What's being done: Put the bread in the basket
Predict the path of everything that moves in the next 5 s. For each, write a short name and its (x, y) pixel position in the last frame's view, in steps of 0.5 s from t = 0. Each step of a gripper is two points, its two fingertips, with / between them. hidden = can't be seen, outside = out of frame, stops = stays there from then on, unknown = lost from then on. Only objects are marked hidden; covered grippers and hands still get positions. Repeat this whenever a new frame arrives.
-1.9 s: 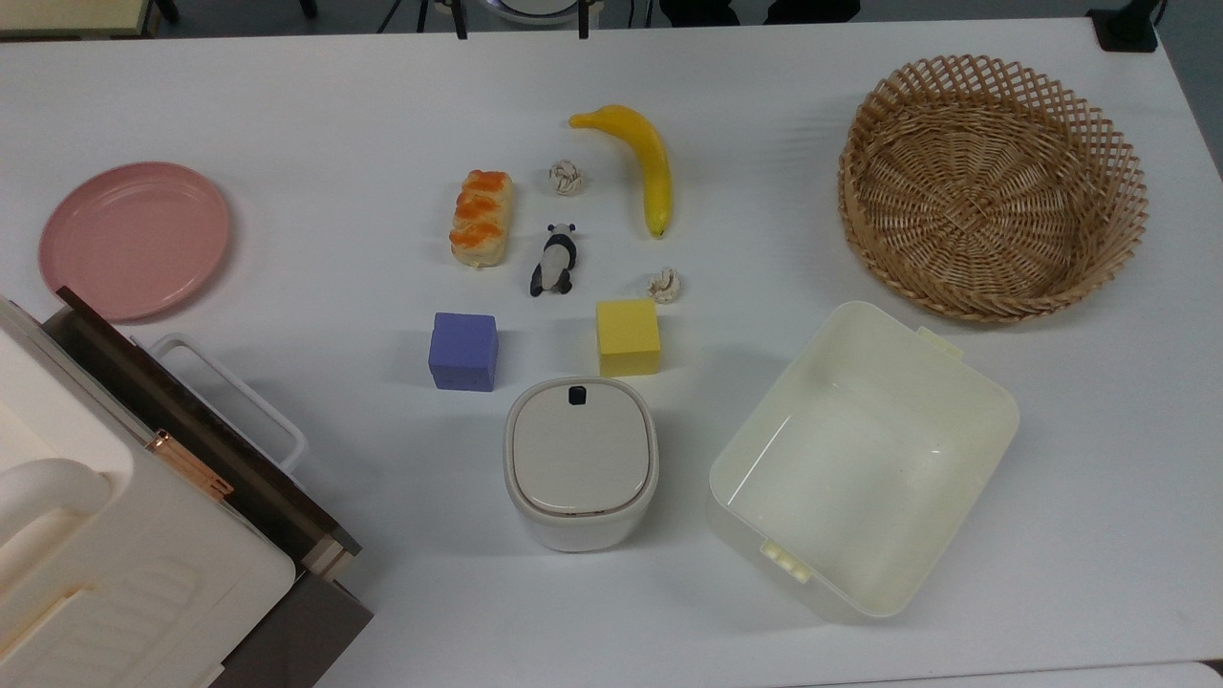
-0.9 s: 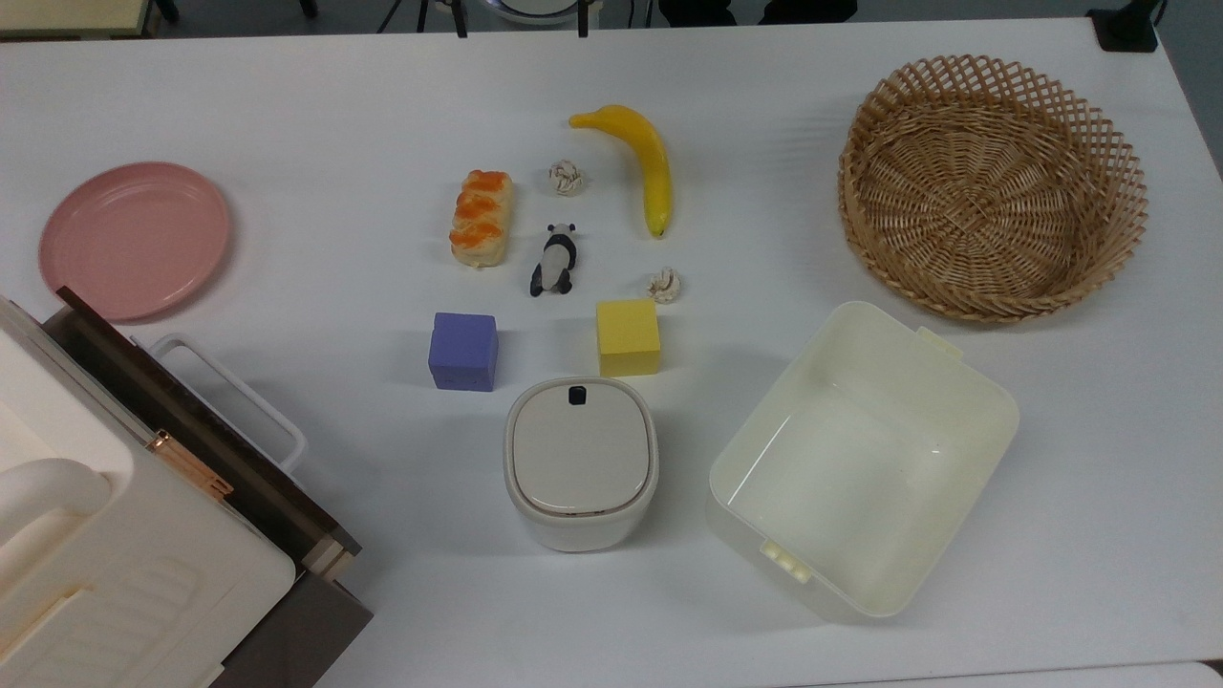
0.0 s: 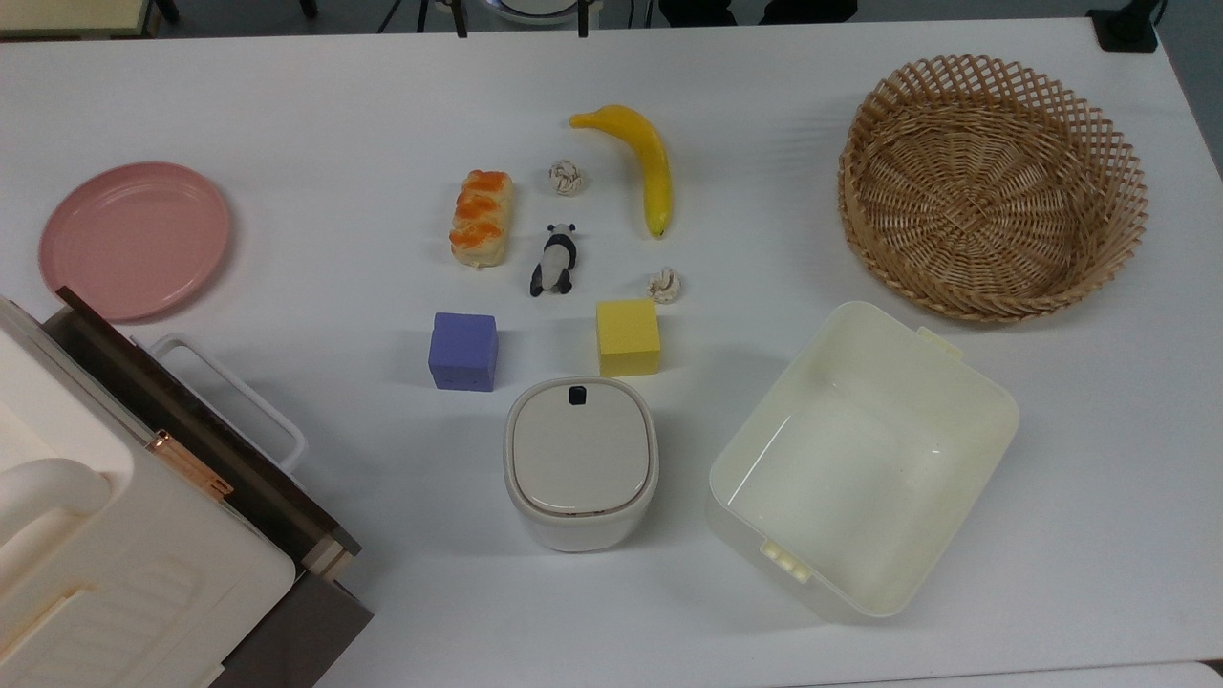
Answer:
robot gripper: (462, 36)/(583, 36) (462, 36)/(583, 36) (462, 36)/(583, 36) (462, 36)/(583, 36) (464, 40)/(583, 38) (468, 43)/(587, 42) (469, 58)/(585, 57) (447, 85)/(556, 90) (396, 123)/(494, 136) (380, 149)/(471, 163) (387, 174)/(473, 187)

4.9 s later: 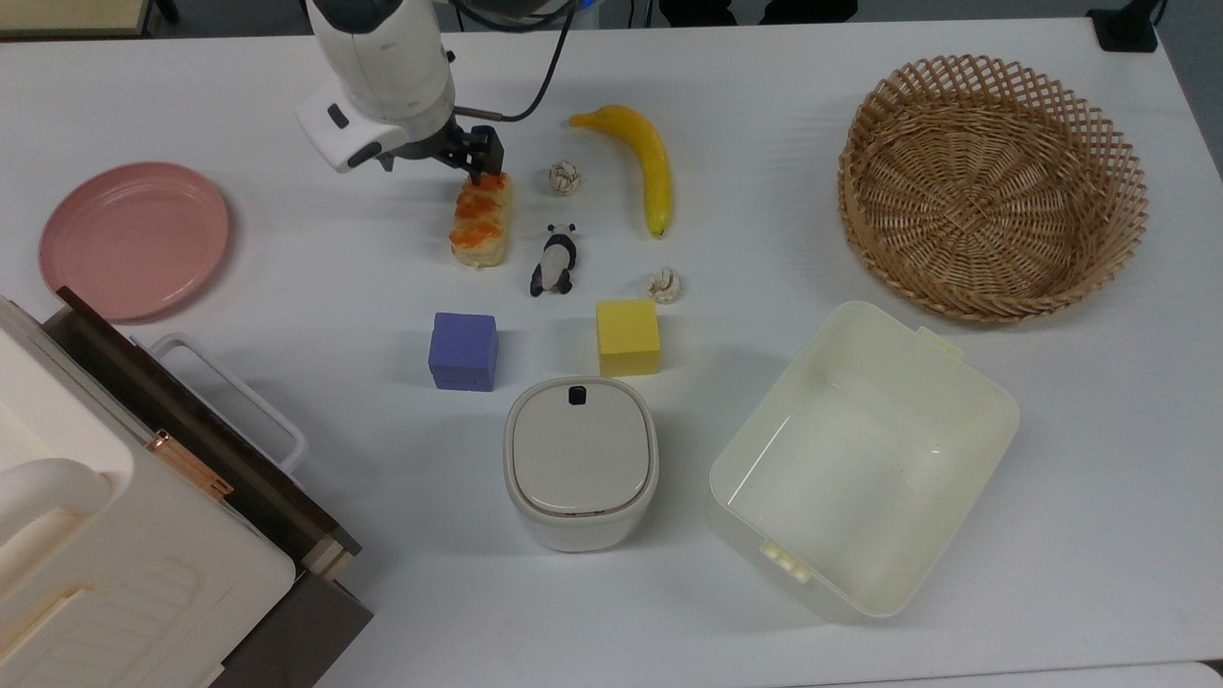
bread loaf: (481, 218) (481, 218) (481, 218) (480, 219) (480, 221) (510, 204) (628, 169) (809, 131) (958, 104) (965, 198) (949, 176)
robot gripper: (388, 170)/(474, 183) (387, 186)/(473, 199) (401, 191)/(485, 204) (427, 210)/(501, 221) (449, 222)/(504, 230) (489, 204)/(528, 212) (609, 172)/(649, 170) (790, 141)/(833, 121) (935, 112)/(986, 81) (902, 113)/(994, 96) (676, 132)/(780, 127)

